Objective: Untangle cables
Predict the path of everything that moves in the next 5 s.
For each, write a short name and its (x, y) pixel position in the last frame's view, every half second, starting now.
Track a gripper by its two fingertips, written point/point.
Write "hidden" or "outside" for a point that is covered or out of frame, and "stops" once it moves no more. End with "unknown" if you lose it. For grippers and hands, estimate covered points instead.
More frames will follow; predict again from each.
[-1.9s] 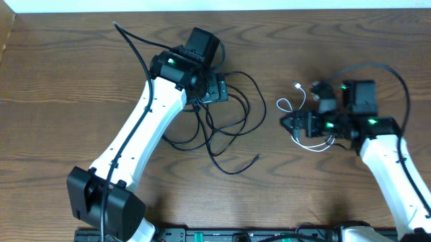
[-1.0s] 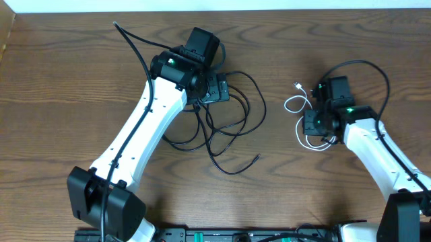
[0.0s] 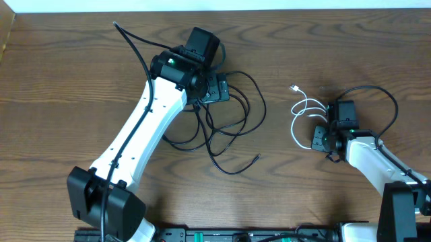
white cable: (309, 118) (350, 84) (391, 50) (394, 92) (398, 117) stops
robot's right gripper: (321, 140)/(326, 141) (339, 99)/(339, 99) (421, 58)/(421, 58) (411, 65)/outside (349, 77)/(370, 85) (278, 94)/(294, 97) (230, 115)/(242, 115) (220, 127)/(233, 130) (216, 128)/(234, 133) (217, 119)/(241, 129) (226, 121)/(237, 126)

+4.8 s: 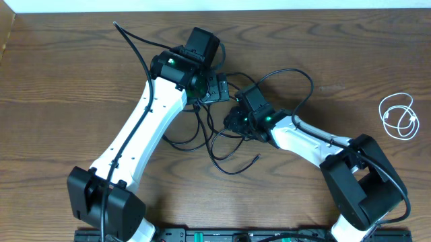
thick black cable: (218, 116) (218, 116) (218, 116) (219, 115) (221, 114) (222, 112) (232, 99) (273, 81) (297, 77) (299, 81) (304, 94)
thin black cable: (224, 124) (224, 124) (224, 124) (224, 124) (224, 124) (224, 124) (226, 123) (243, 122) (259, 122) (267, 123) (269, 123)
robot's right gripper: (226, 121)/(238, 126) (226, 121)/(237, 126) (224, 123)/(235, 128) (232, 122)/(232, 122) (239, 114)/(248, 118) (230, 123)/(230, 123) (248, 76)/(248, 76) (330, 33)/(330, 33) outside outside (353, 56)/(353, 56)

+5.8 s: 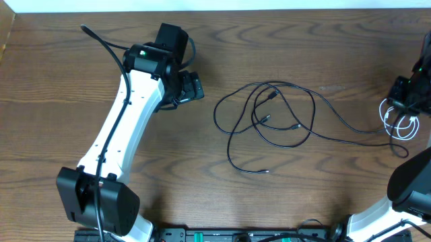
thick black cable: (313, 118) (315, 120) (316, 125) stops
robot's right gripper: (399, 113)/(401, 114) (380, 117)/(418, 133) (370, 85)/(403, 98) (305, 81)/(325, 76) (308, 97)/(321, 90) (321, 108)/(333, 103) (317, 108)/(322, 106) (306, 103)/(306, 103) (286, 106)/(298, 97) (276, 102)/(287, 93) (281, 94)/(281, 94)

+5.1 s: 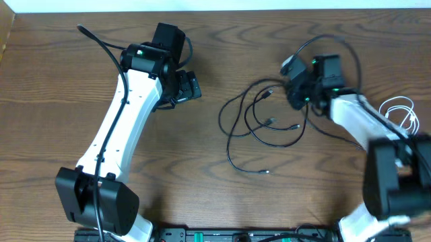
thick black cable: (315, 126) (322, 127) (327, 128) (328, 128) (331, 125) (340, 111) (355, 92) (372, 89) (382, 112) (378, 140) (378, 141)
thin black cable: (265, 123) (264, 123) (264, 122) (264, 122) (265, 122) (268, 121) (272, 119) (278, 120) (284, 123) stops
robot's right gripper: (287, 86)/(287, 86) (315, 95)/(315, 95) (308, 99)/(324, 89) (314, 103)/(330, 94) (318, 99)/(318, 99) (339, 67)/(339, 67) (394, 45)/(394, 45) outside outside (420, 94)/outside (350, 112)/(380, 128)

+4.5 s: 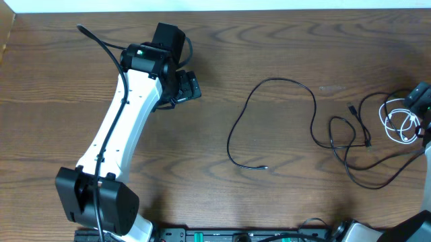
white cable: (399, 121) hidden (401, 121) (402, 120) (396, 121) (394, 121) stops
thick black cable: (378, 140) (378, 141) (377, 141) (374, 141) (364, 121) (371, 121) (378, 121) (384, 121) (383, 121) (388, 121) (393, 121)
thin black cable: (286, 123) (286, 123) (286, 124) (286, 124) (285, 124) (285, 124) (285, 124) (285, 124) (287, 121) (307, 110) (327, 100)
robot's right gripper: (420, 94)/outside (350, 112)/(380, 128) (341, 122)/(361, 134) (339, 131)/(339, 131) (317, 96)/(317, 96) (274, 126)/(274, 126) (242, 149)/(257, 138) (227, 140)/(245, 130) (228, 128)/(237, 127) (257, 117)/(257, 117) (341, 79)/(341, 79)

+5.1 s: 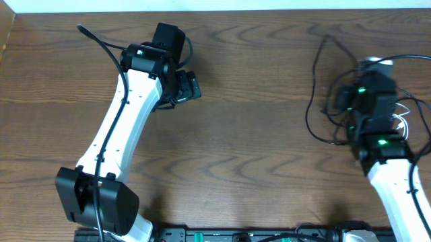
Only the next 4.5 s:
thin black cable: (331, 97) (343, 102) (342, 108) stops
robot's right gripper: (358, 80)/(358, 80) (374, 82)/(411, 96) (365, 104)/(401, 118) (363, 107)/(400, 121) (370, 104)/(409, 119) (405, 72)/outside (373, 115)/(426, 118) (348, 124)/(393, 127) (329, 134)/(367, 135) (329, 134)/(367, 135)

